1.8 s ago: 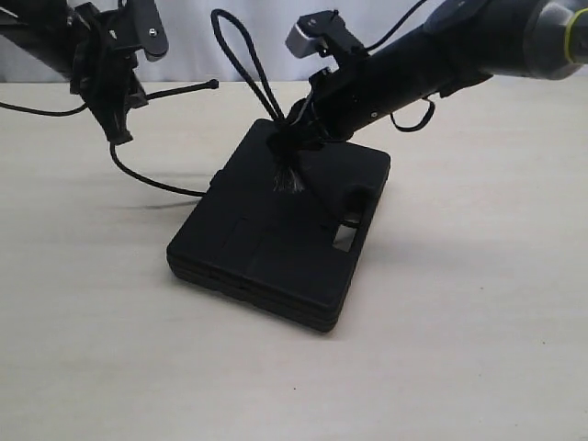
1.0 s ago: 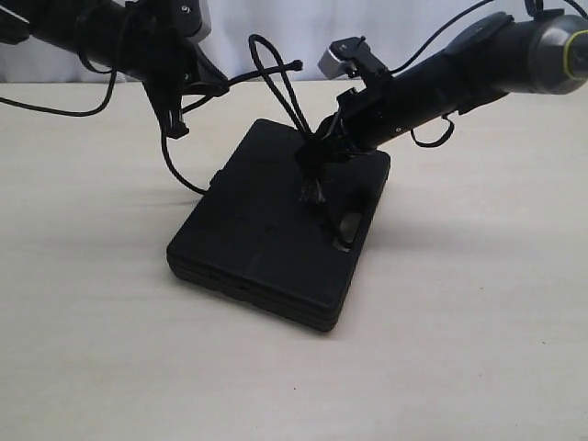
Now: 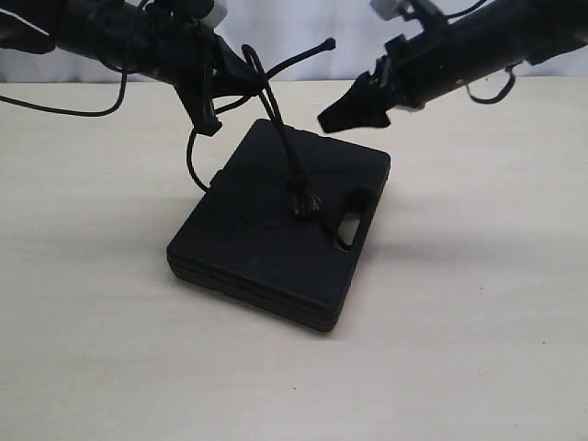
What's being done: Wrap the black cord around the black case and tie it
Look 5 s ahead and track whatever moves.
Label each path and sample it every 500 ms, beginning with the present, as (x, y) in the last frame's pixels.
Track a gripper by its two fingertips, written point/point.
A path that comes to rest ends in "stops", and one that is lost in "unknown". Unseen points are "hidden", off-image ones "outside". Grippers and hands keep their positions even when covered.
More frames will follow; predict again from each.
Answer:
black plastic case: (280, 223) (280, 223) (280, 223) (280, 223) (280, 223) (280, 223) (280, 223) (280, 223) (280, 223) (280, 223) (317, 239)
black cord: (269, 141) (269, 141) (269, 141) (269, 141) (267, 145) (263, 157) (259, 167) (259, 167) (247, 174) (241, 175) (237, 161)
robot's left gripper: (262, 86)/(263, 87) (263, 86)/(263, 87) (263, 86)/(264, 88) (264, 88)/(265, 89) (252, 80)/(257, 108) outside/(229, 43) (275, 45)/(291, 89) (285, 67)/(285, 69) (223, 23)/(224, 24) (196, 21)/(198, 22) outside
robot's right gripper: (321, 123)/(345, 108) (306, 49)/(326, 51) (309, 43)/(323, 47) (311, 45)/(313, 46) (309, 46)/(311, 47) (309, 46)/(311, 47) (311, 22)/(312, 22) (305, 20)/(323, 30) (399, 151)/(439, 155) (344, 216)/(379, 217) (369, 215)/(382, 216)

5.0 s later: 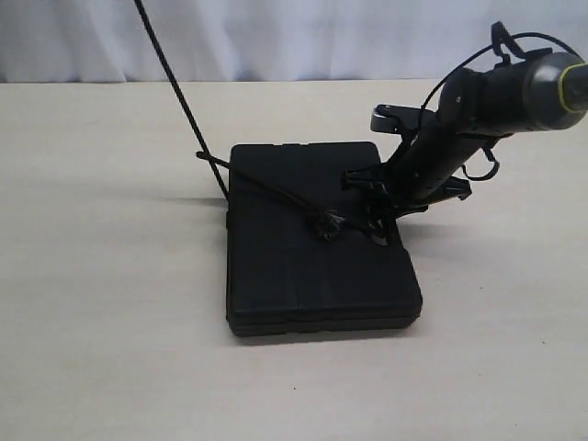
black plastic case: (317, 239) (329, 229) (335, 220) (332, 215) (329, 209) (290, 199) stops
black cord: (237, 161) (222, 177) (214, 185) (217, 183) (220, 180) (198, 178) stops
robot's left gripper: outside (10, 79)/(12, 79) outside outside outside outside (90, 54)/(91, 54) outside outside outside outside
robot's right gripper: (369, 215)/(382, 216) (394, 206)/(406, 208) (401, 202)/(413, 205) (410, 203)/(422, 206) (382, 190)/(393, 194) (347, 175)/(364, 183) (424, 156)/(436, 156) (570, 141)/(575, 140) outside (586, 296)/outside (586, 305)/outside

